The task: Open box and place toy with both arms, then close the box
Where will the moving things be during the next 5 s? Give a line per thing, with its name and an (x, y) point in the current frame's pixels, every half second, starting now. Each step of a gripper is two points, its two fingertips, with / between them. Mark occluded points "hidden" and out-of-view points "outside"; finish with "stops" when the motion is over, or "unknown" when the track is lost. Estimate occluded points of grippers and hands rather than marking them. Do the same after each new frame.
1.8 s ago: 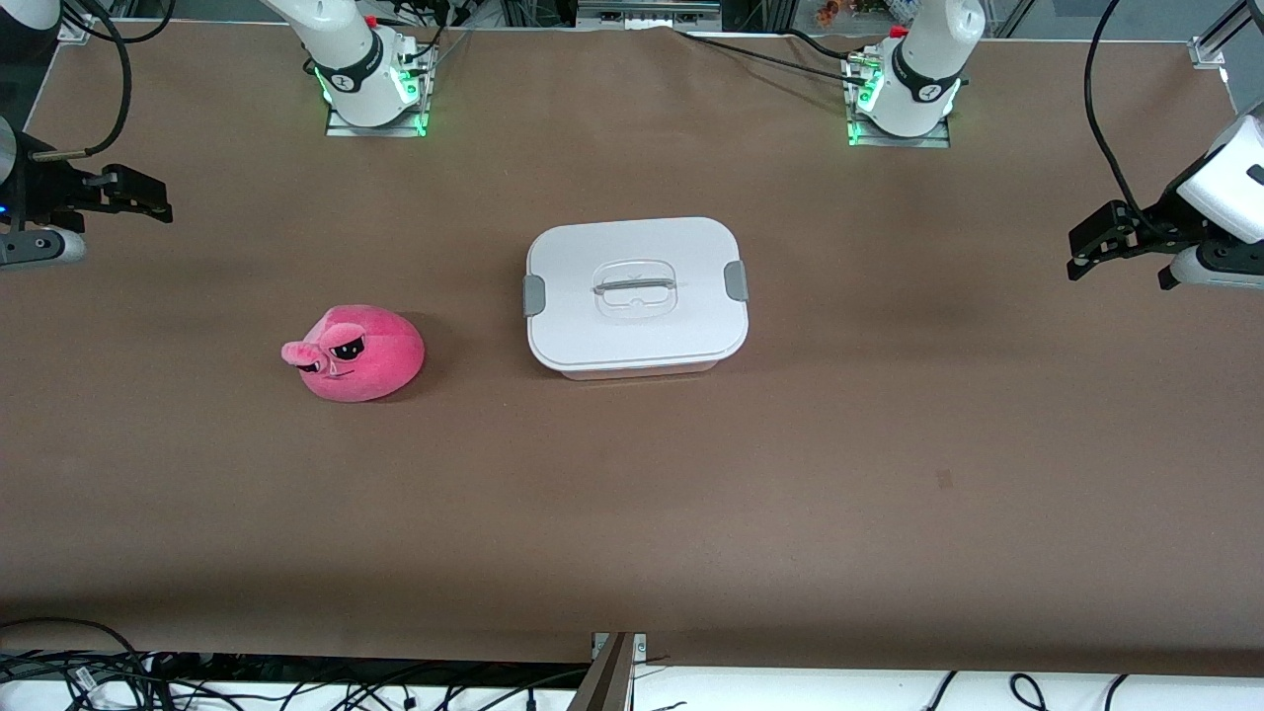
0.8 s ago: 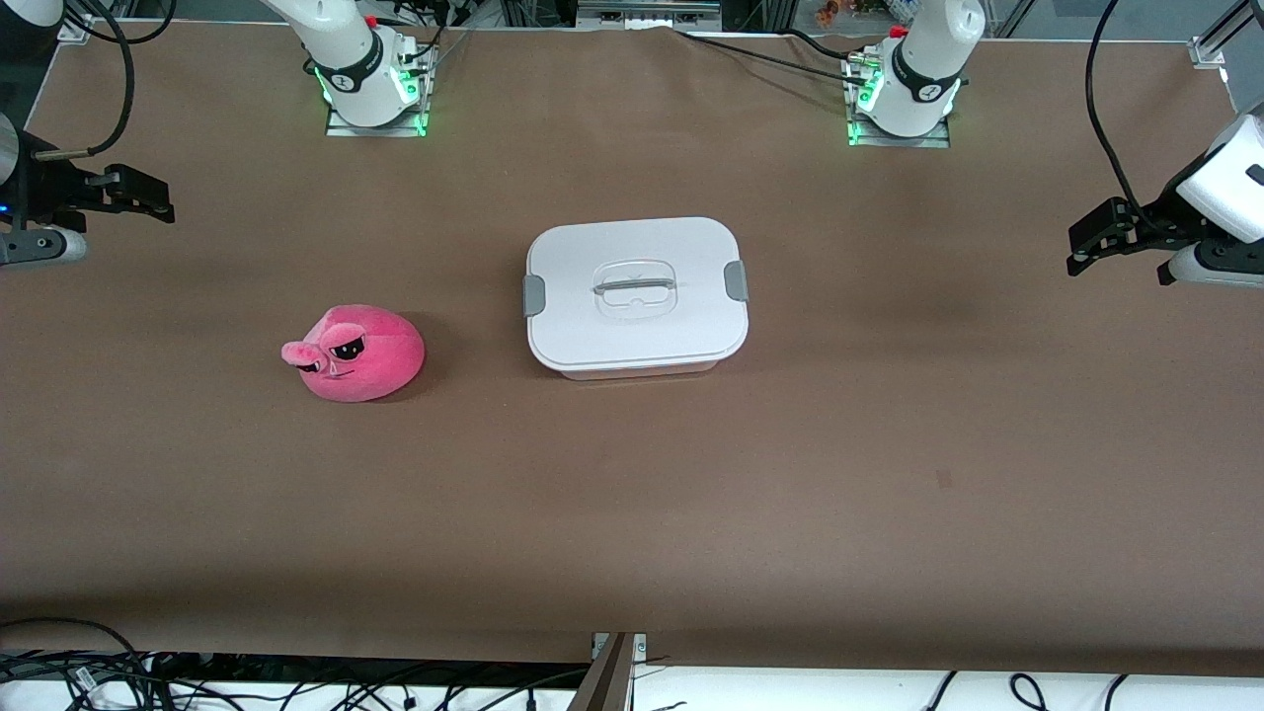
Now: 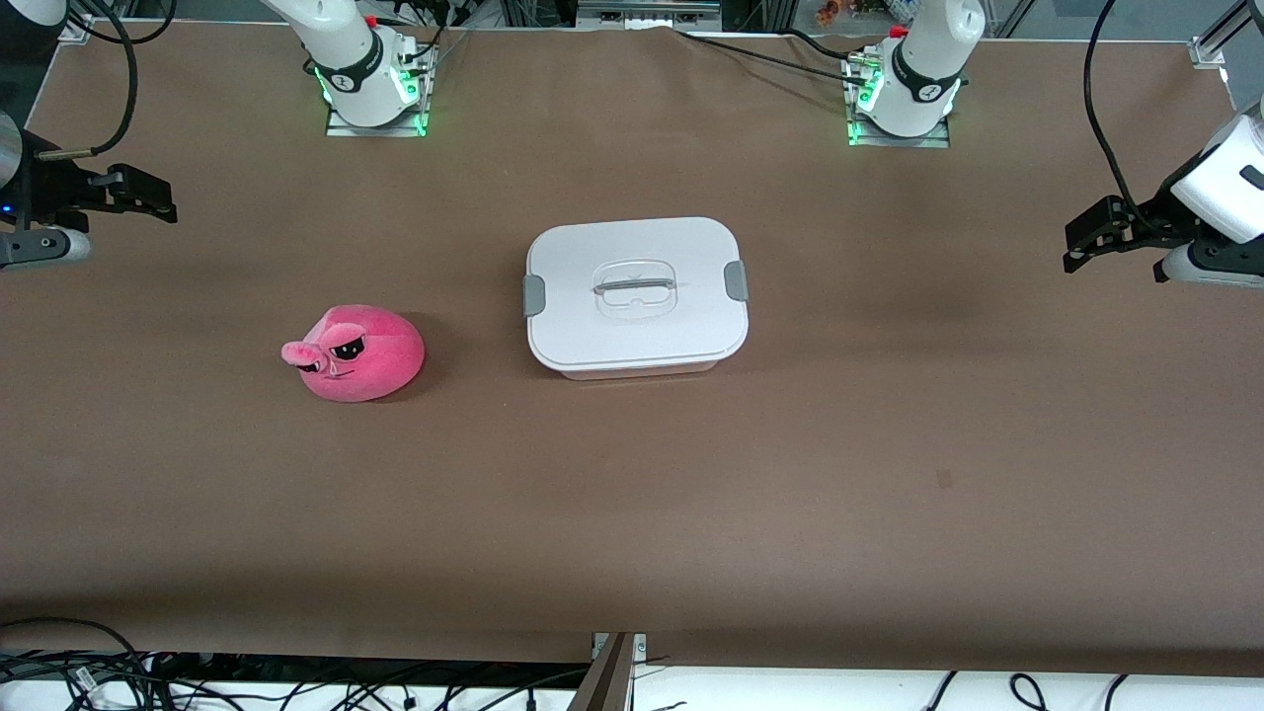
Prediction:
pink plush toy: (357, 354) (357, 354) (357, 354) (357, 354) (357, 354) (359, 355) (361, 358) (367, 366) (376, 370) (400, 353) (462, 325)
white lid with grey clips: (636, 292) (636, 292) (636, 292) (636, 292) (636, 292) (636, 292) (642, 289) (665, 277) (711, 271) (846, 294) (955, 318)
robot's left gripper: (1070, 265)/(1153, 272) (1023, 247)/(1101, 259) (869, 245)/(934, 274) (742, 265)/(787, 315) (648, 250)/(674, 305) (630, 261)/(648, 309) (636, 282)/(638, 290) (638, 276)/(639, 280) (703, 242)/(705, 246) (863, 274)/(866, 279) (995, 320)/(997, 325)
robot's right gripper: (88, 224)/(170, 215) (94, 225)/(175, 215) (107, 232)/(186, 222) (144, 249)/(220, 236) (204, 300)/(269, 287) (270, 320)/(327, 302) (306, 353)/(360, 333) (339, 373)/(360, 363) (355, 376)/(361, 373) (361, 363)/(365, 360) (461, 319)/(464, 315)

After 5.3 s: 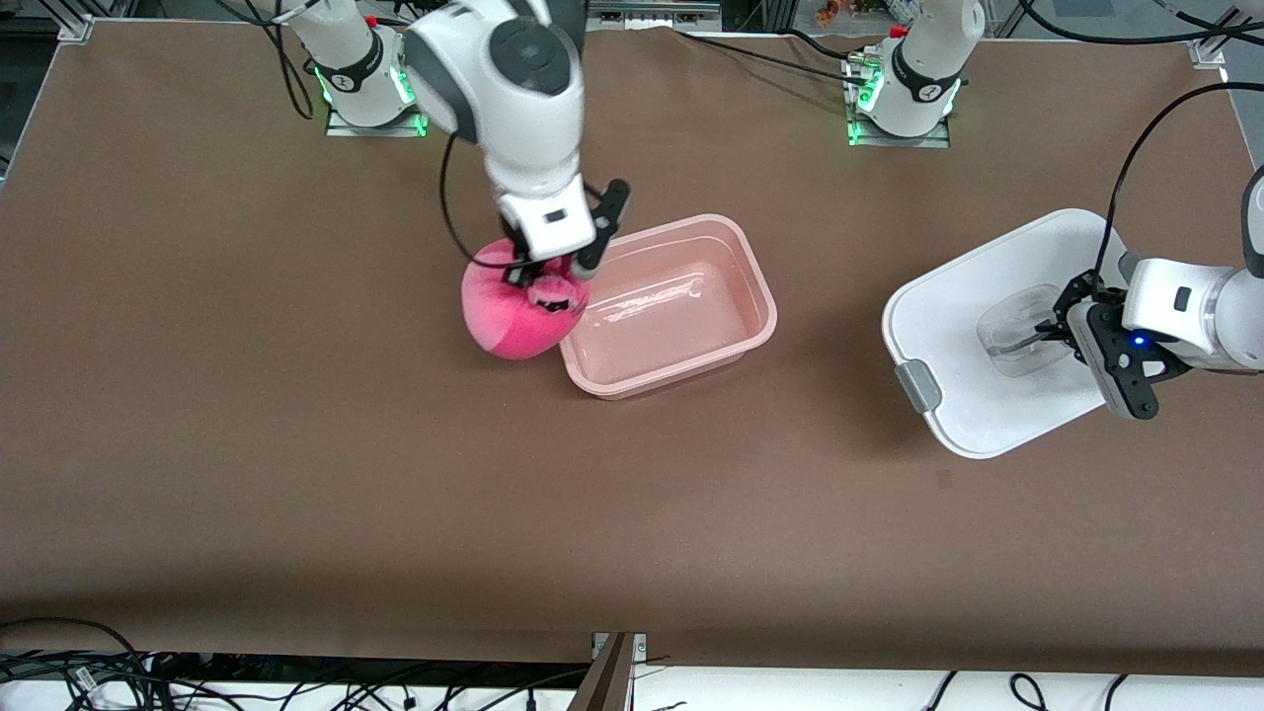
pink plush toy: (523, 300) (568, 275) (611, 295) (637, 325) (638, 320) (638, 320) (638, 320) hidden hidden hidden hidden
white lid with grey clips: (1015, 334) (1024, 334) (1028, 334) (1026, 334) (1023, 334) (997, 331) (871, 326) (732, 305) (662, 295) stops
robot's left gripper: (1045, 327)/(1047, 332) (1052, 328)/(1054, 332) (1058, 328)/(1061, 333) (1056, 328)/(1058, 333) (1054, 328)/(1056, 333) (1034, 327)/(1036, 332) (887, 314)/(888, 319) (699, 282)/(701, 286) (662, 284)/(664, 289) stops
robot's right gripper: (531, 283)/(533, 278) (582, 257)/(584, 253) (626, 264)/(638, 249) (631, 279)/(666, 243) (536, 330)/(593, 297) (376, 336)/(448, 316) (157, 291)/(245, 289) (91, 237)/(178, 232) stops

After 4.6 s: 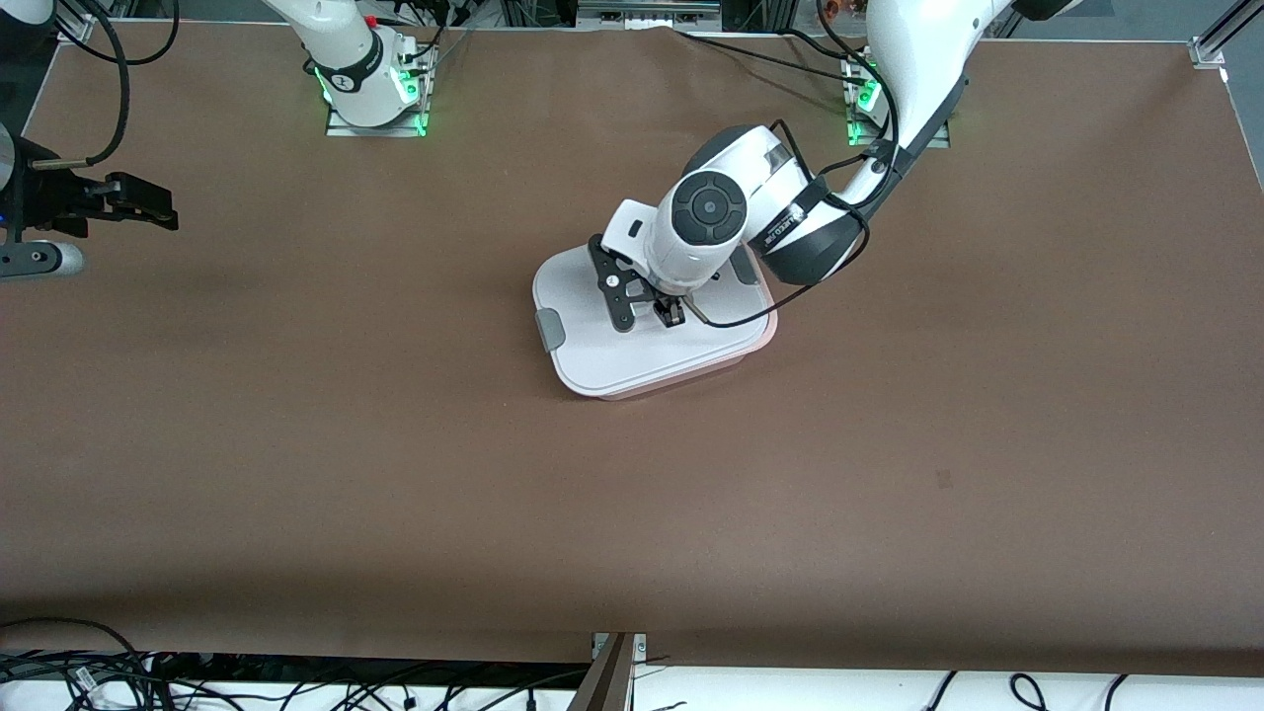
white lid with grey clips: (652, 308) (662, 305) (672, 302) (681, 304) (683, 302) stops
robot's left gripper: (652, 292)/(653, 296) (661, 288)/(663, 293) (671, 287)/(672, 291) (683, 290)/(684, 295) (685, 288)/(687, 292) (687, 288)/(689, 293) (689, 287)/(690, 292) (688, 286)/(689, 290) (686, 278)/(687, 283) (684, 265)/(696, 297) (781, 260)/(836, 315)

